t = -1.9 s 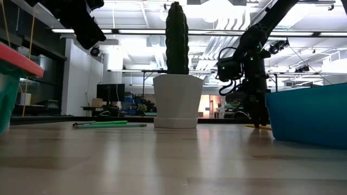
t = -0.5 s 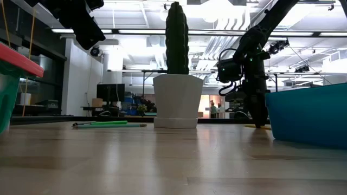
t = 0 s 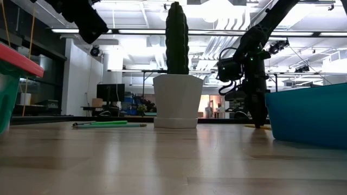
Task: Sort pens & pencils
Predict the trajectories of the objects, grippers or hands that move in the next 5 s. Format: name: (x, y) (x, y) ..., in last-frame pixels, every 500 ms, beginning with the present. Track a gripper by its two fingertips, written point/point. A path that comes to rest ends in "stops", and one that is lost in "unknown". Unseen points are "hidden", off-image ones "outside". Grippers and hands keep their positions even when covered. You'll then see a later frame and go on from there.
yellow pencil: (260, 127) (256, 111) hidden hidden hidden hidden hidden hidden hidden hidden hidden
robot's left gripper: (107, 30)/(105, 27) (113, 20)/(111, 17) outside outside outside outside outside outside outside outside outside
robot's right gripper: (258, 126)/(259, 126) (253, 109)/(254, 109) (247, 69)/(247, 69) (229, 27)/(229, 28) outside outside outside outside outside outside outside

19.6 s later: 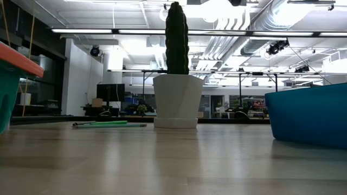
robot's left gripper: outside outside outside (78, 29)/(75, 22) (88, 34)/(85, 28) (85, 30)/(82, 24) (83, 27)/(80, 21) stops
robot's right gripper: outside outside (216, 16)/(220, 27) (261, 70)/(270, 72) (267, 88)/(276, 89) (265, 105)/(274, 105) (284, 117)/(296, 119) (283, 115)/(290, 116) (278, 122)/(285, 122) (281, 127)/(287, 127) (283, 126)/(283, 126)

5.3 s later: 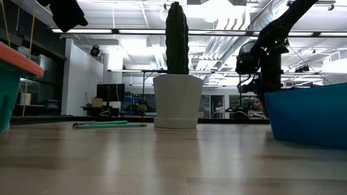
dark pen: (268, 117) (254, 103) (244, 65) (235, 21) hidden hidden hidden hidden hidden hidden hidden
robot's left gripper: (85, 24)/(82, 18) (93, 14)/(90, 7) (99, 6)/outside outside outside outside outside outside outside stops
robot's right gripper: (270, 117)/(270, 117) (259, 105)/(259, 105) (246, 72)/(246, 72) (236, 29)/(236, 29) outside outside outside outside outside outside outside

